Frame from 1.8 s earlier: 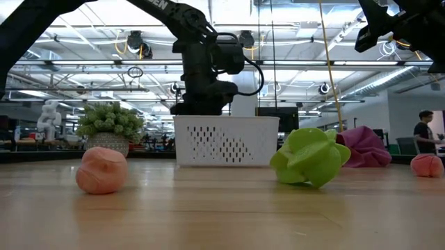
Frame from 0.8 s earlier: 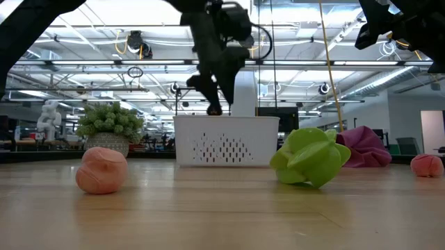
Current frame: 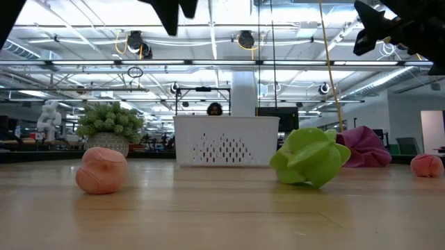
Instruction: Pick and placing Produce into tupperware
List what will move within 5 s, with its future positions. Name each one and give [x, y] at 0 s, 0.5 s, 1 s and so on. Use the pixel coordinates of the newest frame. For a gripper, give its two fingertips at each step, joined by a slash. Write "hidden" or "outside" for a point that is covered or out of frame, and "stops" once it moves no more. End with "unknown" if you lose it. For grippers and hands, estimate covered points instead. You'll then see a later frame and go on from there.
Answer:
pink toy peach: [102, 170] [102, 170] [102, 170] [102, 170] [102, 170] [102, 170] [98, 170] [89, 170] [88, 171] [86, 171] [85, 164]
robot's left gripper: [174, 28]/[192, 11] [136, 72]/[162, 49] [118, 120]/[148, 100] [99, 153]/[124, 145] [125, 153]/[152, 144] [121, 153]/[148, 144] [112, 153]/[139, 144] [96, 174]/[123, 170] [105, 174]/[128, 169] [106, 173]/[121, 170] [98, 173]/[112, 168]

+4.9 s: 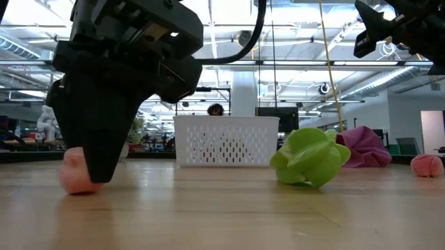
pink toy peach: [83, 171] [91, 146] [149, 72] [197, 75] hidden hidden hidden hidden hidden hidden hidden
robot's left gripper: [102, 173]/[116, 169] [111, 148]/[126, 140] [163, 80]/[175, 69] [209, 77]/[217, 70] [216, 127]/[224, 122] [225, 146]/[233, 144] [234, 136]/[241, 134] [234, 136]/[241, 134] [230, 139]/[241, 136] [218, 99]/[230, 93] [194, 51]/[210, 38]
robot's right gripper: outside/[357, 2] outside/[357, 2] outside/[358, 2] outside/[357, 2] outside/[355, 7] outside/[354, 10] [368, 1]/[352, 13] [368, 1]/[352, 13] [368, 1]/[352, 14] [367, 3]/[351, 16] [365, 8]/[350, 20]

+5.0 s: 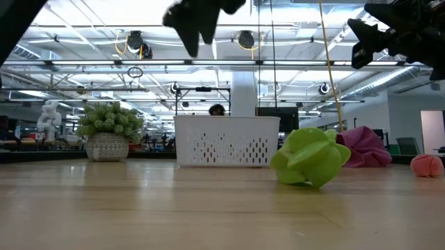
red toy strawberry: hidden hidden hidden hidden hidden hidden hidden [10, 160] [89, 108] [173, 84] [219, 85]
robot's left gripper: [194, 51]/[210, 38] [71, 39]/[93, 27] outside outside outside outside outside outside [90, 109]/[104, 106] [184, 85]/[195, 79] [223, 103]/[232, 98]

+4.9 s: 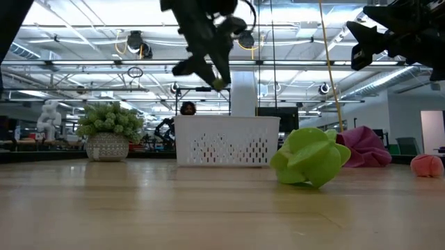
robot's left gripper: [220, 89]/[229, 83] [219, 127]/[228, 123] [220, 131]/[229, 128] [226, 140]/[235, 137] [225, 141]/[234, 137] [227, 141]/[237, 137] [223, 142]/[241, 133] [219, 87]/[237, 71] [178, 17]/outside outside outside

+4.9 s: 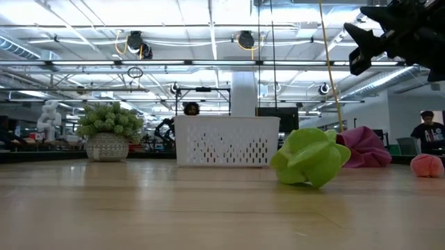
red toy strawberry: hidden hidden hidden hidden hidden hidden hidden [79, 152] [142, 127] [206, 102] hidden
robot's left gripper: outside outside outside outside outside outside outside [120, 128]/[136, 115] [197, 77]/[209, 64] [220, 91]/[229, 82] [225, 126]/[234, 119]
robot's right gripper: [361, 10]/[346, 24] [357, 15]/[344, 30] [356, 18]/[343, 33] [356, 18]/[343, 33] [356, 18]/[343, 33] [356, 18]/[343, 33] [356, 18]/[343, 33] [356, 18]/[343, 33] [356, 18]/[343, 33] [355, 19]/[342, 33] [353, 25]/[340, 39]

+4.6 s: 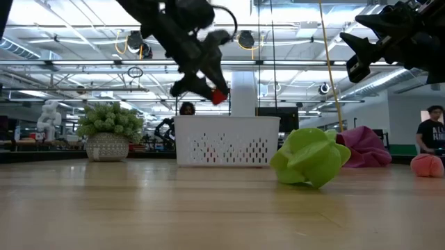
robot's left gripper: [221, 100]/[229, 91] [227, 128]/[236, 123] [227, 132]/[236, 128] [226, 136]/[236, 133] [226, 144]/[236, 141] [228, 144]/[241, 139] [226, 123]/[238, 117] [227, 19]/[239, 1] outside [126, 3]/outside [70, 52]/[81, 50]
robot's right gripper: [355, 20]/[342, 34] [353, 25]/[340, 39] [352, 29]/[339, 43] [352, 29]/[339, 43] [352, 29]/[339, 43] [354, 28]/[341, 42] [354, 28]/[341, 42] [376, 8]/[357, 23] outside outside [316, 26]/[305, 43]

